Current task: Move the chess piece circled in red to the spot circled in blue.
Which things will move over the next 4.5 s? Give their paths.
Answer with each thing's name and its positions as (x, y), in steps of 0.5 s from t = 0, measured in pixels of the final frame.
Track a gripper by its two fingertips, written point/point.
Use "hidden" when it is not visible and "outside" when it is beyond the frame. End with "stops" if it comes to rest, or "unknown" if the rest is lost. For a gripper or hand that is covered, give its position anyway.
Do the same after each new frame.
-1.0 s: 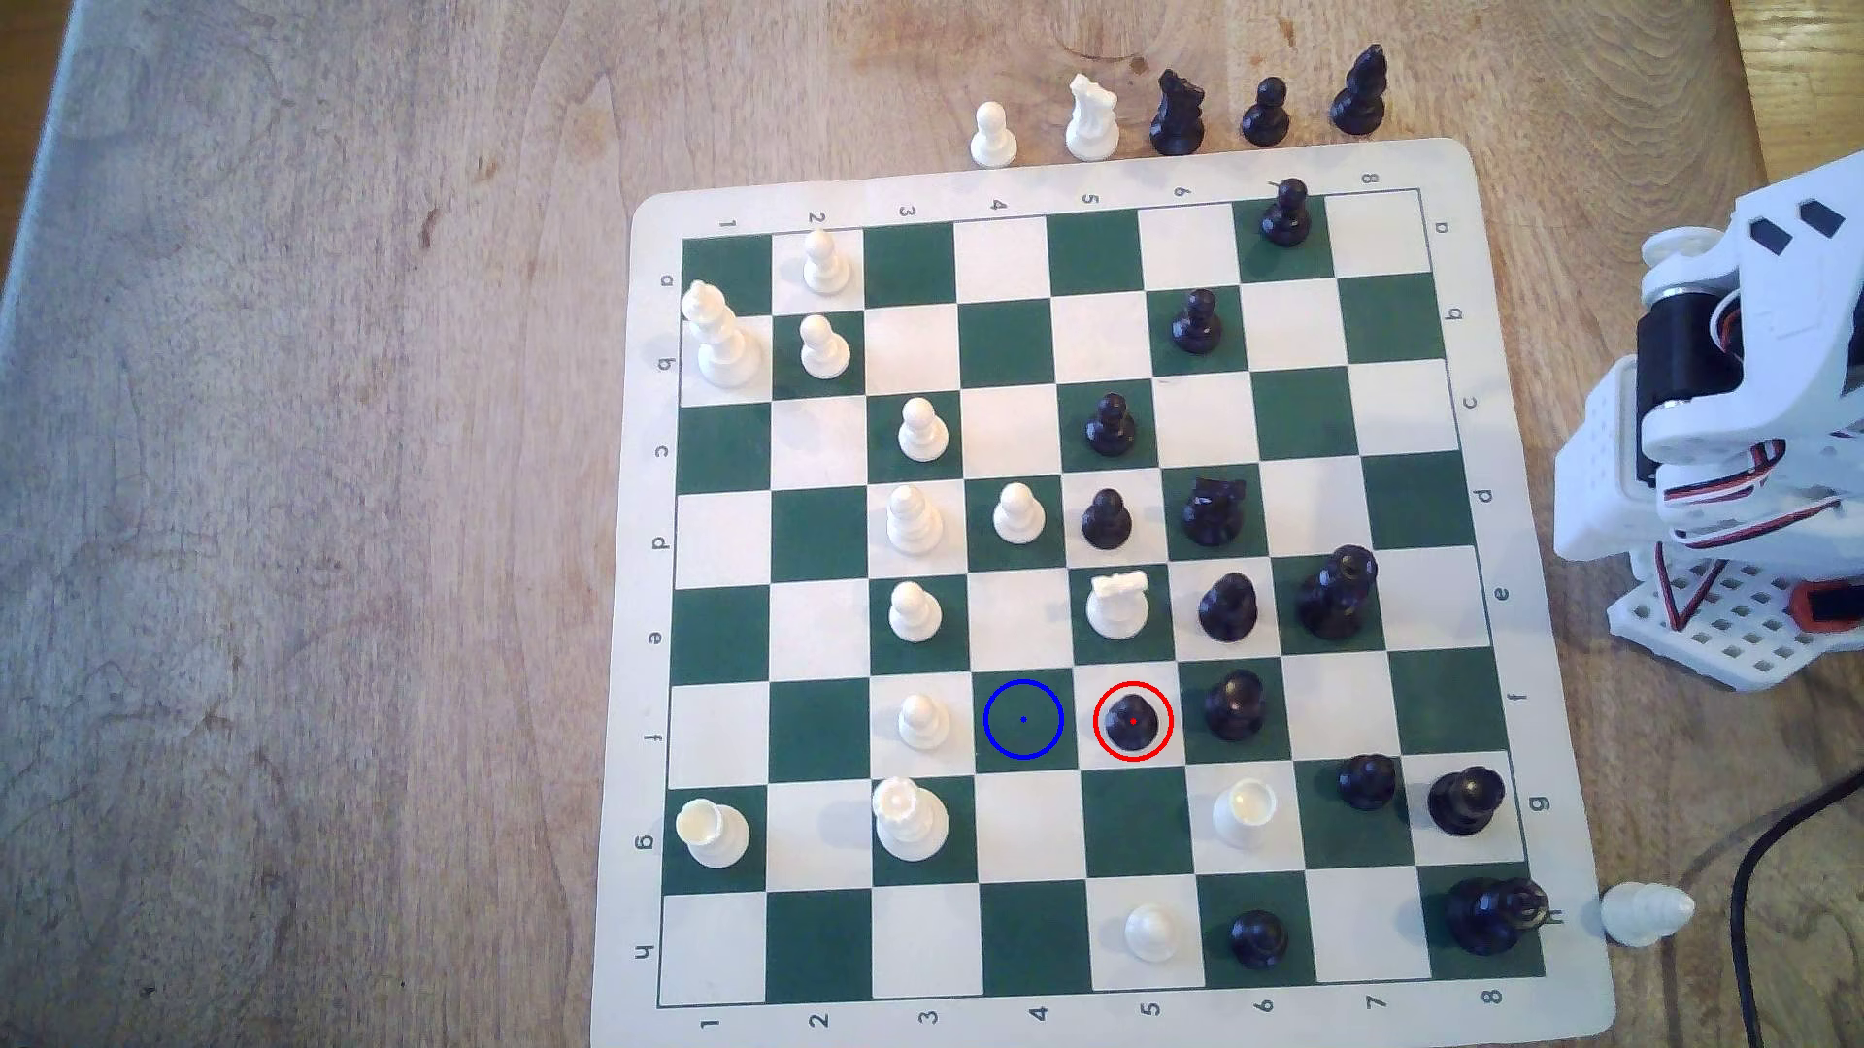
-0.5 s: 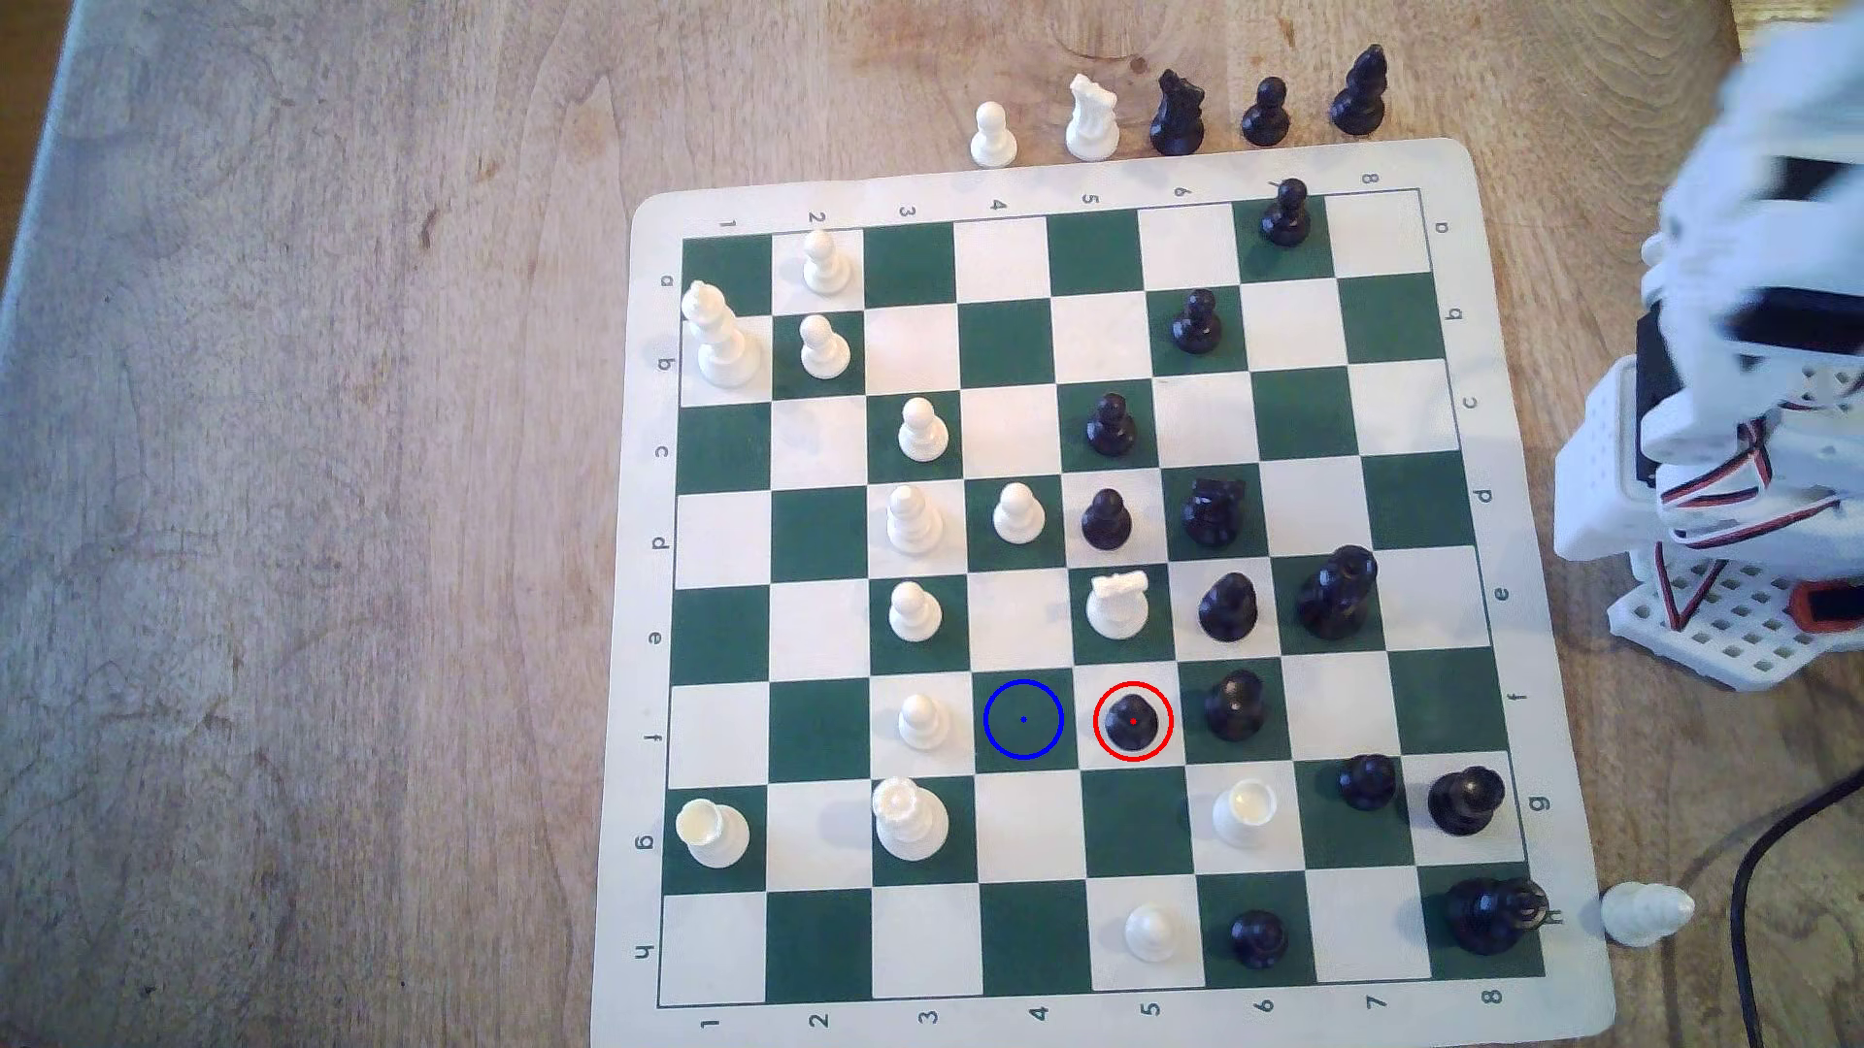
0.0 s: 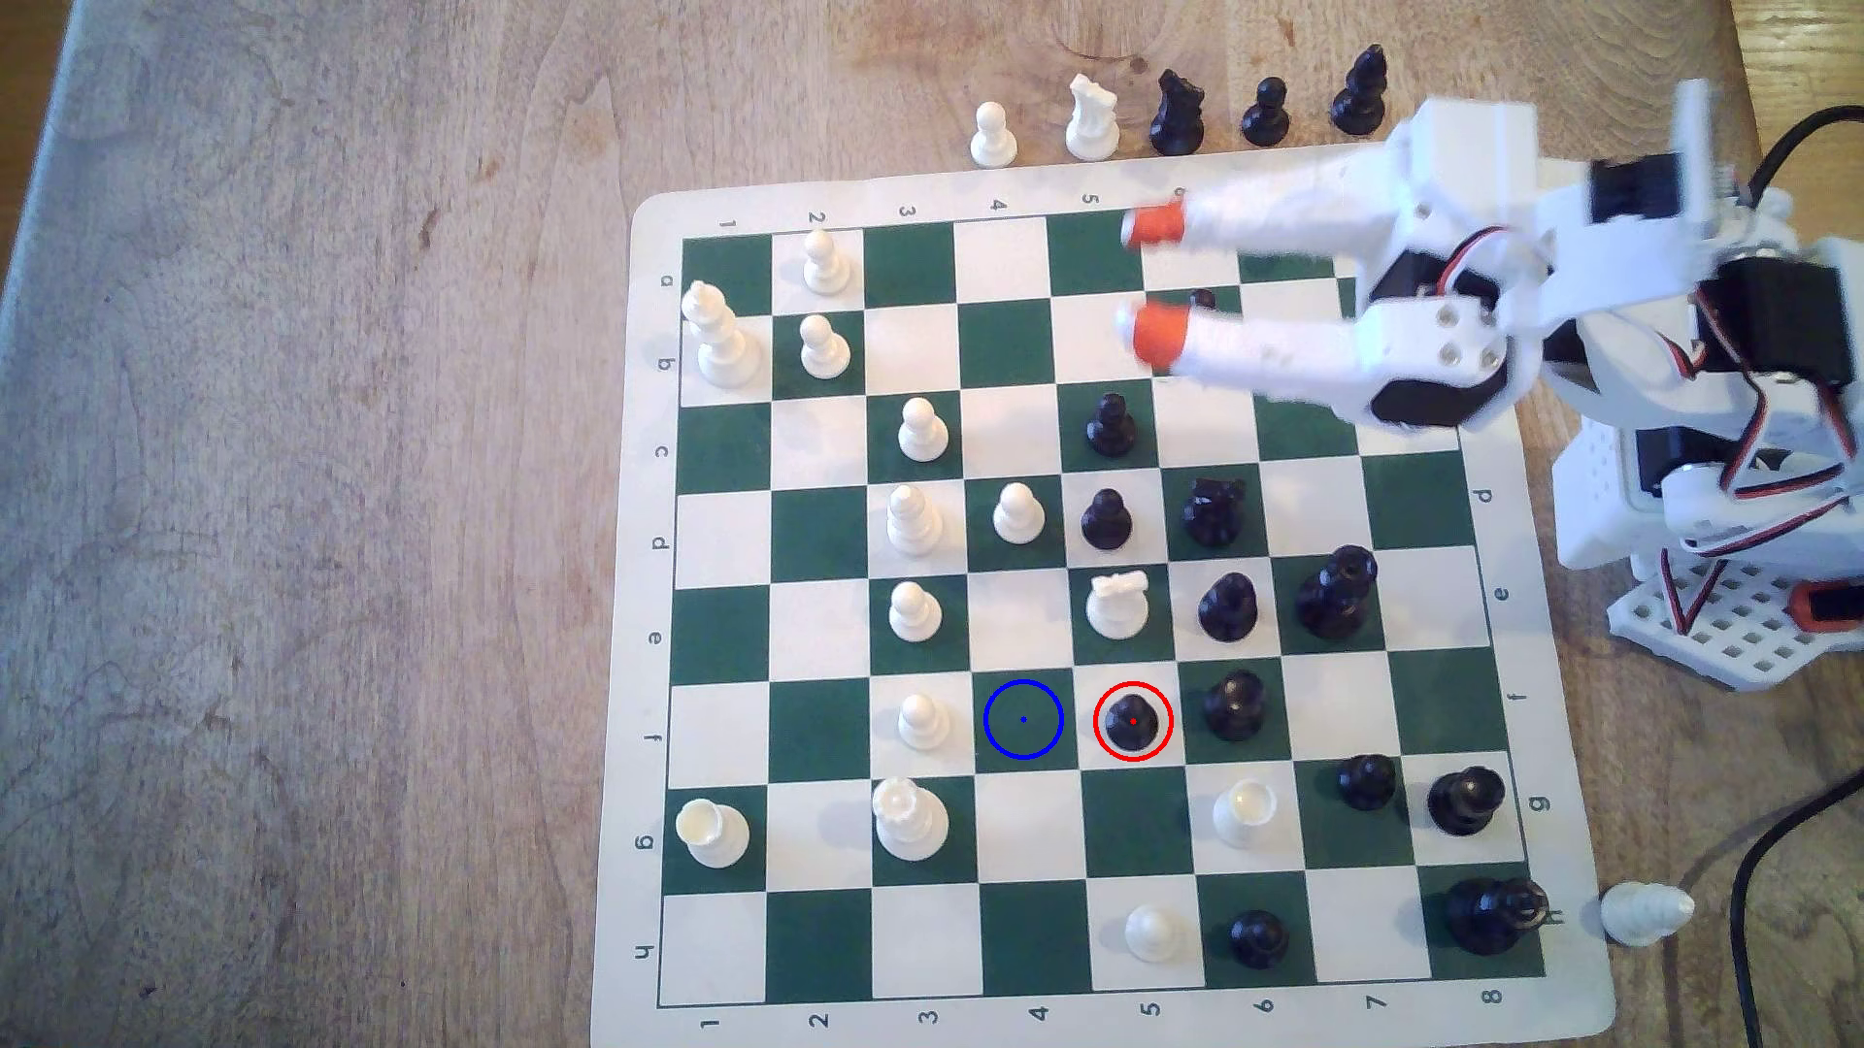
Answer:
black pawn: (1130, 719) (1130, 719) (1130, 719) (1130, 719) (1130, 719) (1128, 721) (1127, 722) (1111, 724) (1035, 716) (1012, 716)
gripper: (1143, 279)/(1146, 228) (1225, 570)/(1210, 526) (1217, 676)/(1194, 610) (1177, 731)/(1151, 665) (1140, 731)/(1118, 674) (1124, 739)/(1109, 699) (1129, 752)/(1119, 728) (1125, 763)/(1118, 745) (1037, 739)/(1030, 720) (1015, 744)/(1010, 726)

